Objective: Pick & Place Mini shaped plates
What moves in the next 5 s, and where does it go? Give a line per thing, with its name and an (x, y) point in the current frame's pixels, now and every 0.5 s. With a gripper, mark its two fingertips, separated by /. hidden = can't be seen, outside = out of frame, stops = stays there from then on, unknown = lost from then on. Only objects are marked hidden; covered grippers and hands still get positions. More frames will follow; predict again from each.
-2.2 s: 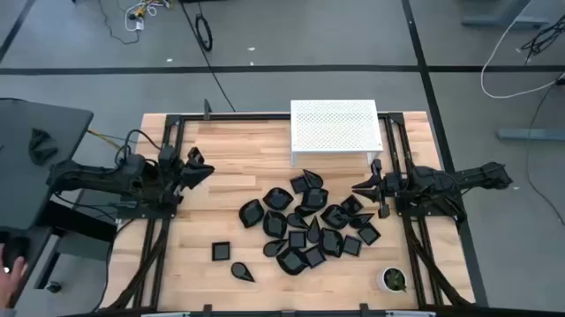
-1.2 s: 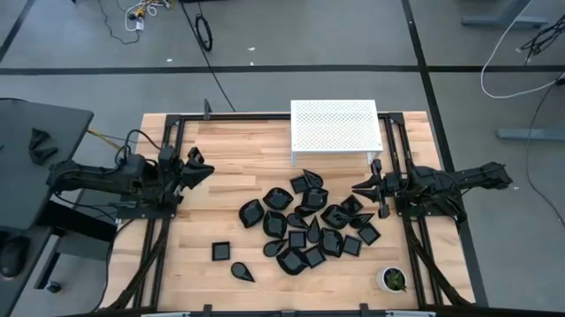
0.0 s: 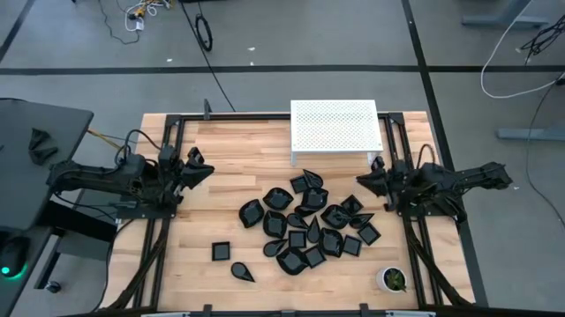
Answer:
black leaf-shaped plate: (335, 217) (335, 217) (335, 217) (335, 217) (335, 217) (335, 214) (334, 209) (328, 178) (315, 121) (310, 114) (312, 114)
robot's right gripper: (358, 179)/(357, 176) (353, 168)/(353, 166) (343, 195)/(345, 190) (337, 209)/(339, 202) (333, 208)/(334, 202) (334, 208)/(334, 205) (334, 204)/(334, 204) (329, 164)/(329, 164) (318, 113)/(318, 113) (317, 107)/(317, 107) (318, 105)/(320, 105)

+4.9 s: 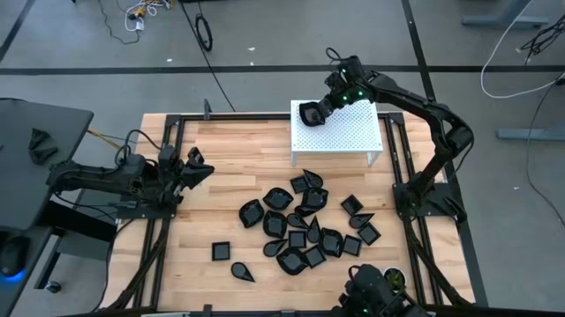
black square plate: (351, 205) (351, 205) (351, 205) (351, 205) (351, 205) (350, 204) (336, 152) (357, 113) stops
robot's right gripper: (318, 106)/(319, 105) (317, 98)/(320, 95) (317, 152)/(318, 149) (355, 200)/(359, 197) (355, 204)/(360, 201) (355, 200)/(356, 200) (340, 149)/(340, 149) (365, 111)/(365, 111) (364, 112)/(364, 112) (364, 109)/(368, 110) (368, 106)/(372, 105)

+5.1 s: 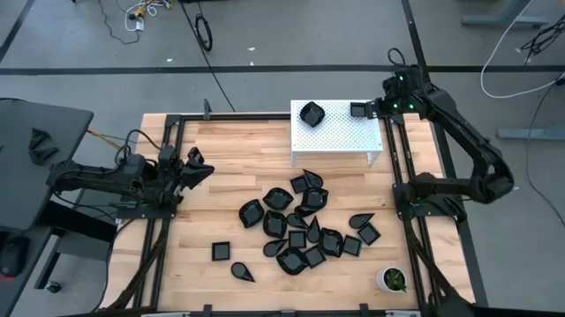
black teardrop plate: (360, 220) (360, 220) (360, 220) (359, 220) (357, 221) (357, 221) (354, 219) (344, 189) (335, 142) (337, 128) (340, 124)
robot's right gripper: (369, 107)/(373, 106) (343, 158)/(344, 157) (362, 222)/(365, 221) (366, 221)/(374, 221) (356, 213)/(360, 213) (357, 214)/(363, 213) (357, 216)/(359, 215) (339, 190)/(340, 190) (340, 131)/(340, 131) (338, 124)/(339, 124) (341, 118)/(345, 115)

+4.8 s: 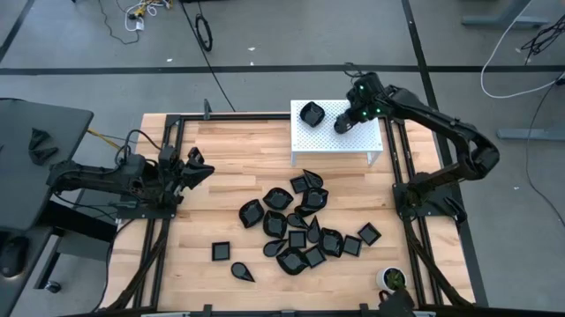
black leaf-shaped plate: (314, 199) (314, 199) (314, 199) (314, 199) (314, 199) (314, 199) (314, 200) (314, 194) (315, 157) (317, 105) (316, 108)
robot's right gripper: (342, 118)/(345, 116) (350, 124)/(353, 122) (345, 120)/(346, 120) (342, 111)/(342, 111) (322, 158)/(322, 158) (332, 189)/(335, 187) (323, 201)/(327, 201) (323, 199)/(323, 199) (329, 146)/(329, 146) (324, 102)/(325, 102) (324, 104)/(324, 103)

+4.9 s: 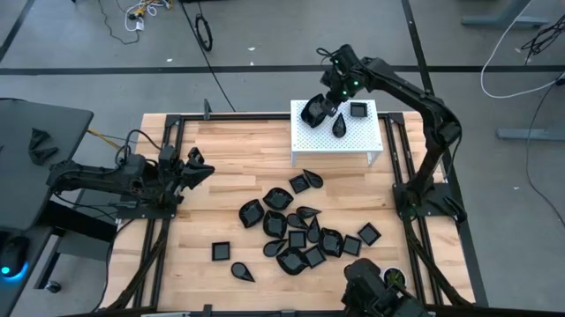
black square plate: (369, 233) (369, 233) (369, 233) (369, 233) (369, 233) (368, 232) (367, 234) (363, 216) (357, 143) (355, 106) (357, 105)
robot's right gripper: (324, 104)/(324, 103) (320, 101)/(323, 97) (300, 131)/(301, 127) (323, 205)/(323, 204) (375, 232)/(377, 229) (372, 234)/(377, 230) (369, 231)/(370, 230) (365, 218)/(365, 218) (361, 126)/(361, 126) (359, 105)/(359, 105) (368, 102)/(368, 102)

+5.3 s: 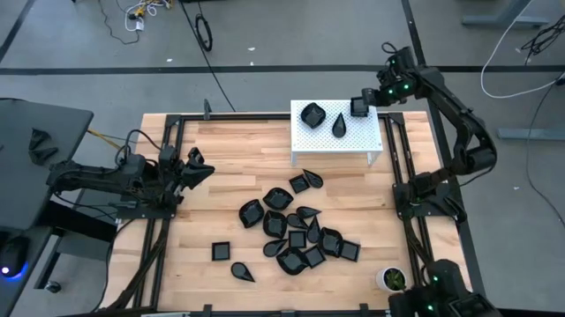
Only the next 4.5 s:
black teardrop plate: (313, 179) (313, 179) (313, 179) (313, 179) (313, 179) (313, 179) (312, 179) (313, 181) (318, 171) (340, 121)
robot's right gripper: (367, 104)/(367, 104) (365, 105)/(366, 105) (361, 99)/(365, 99) (334, 129)/(335, 127) (325, 191)/(327, 189) (320, 182)/(324, 179) (315, 178)/(318, 176) (317, 180)/(318, 180) (320, 167)/(320, 167) (346, 125)/(346, 125)

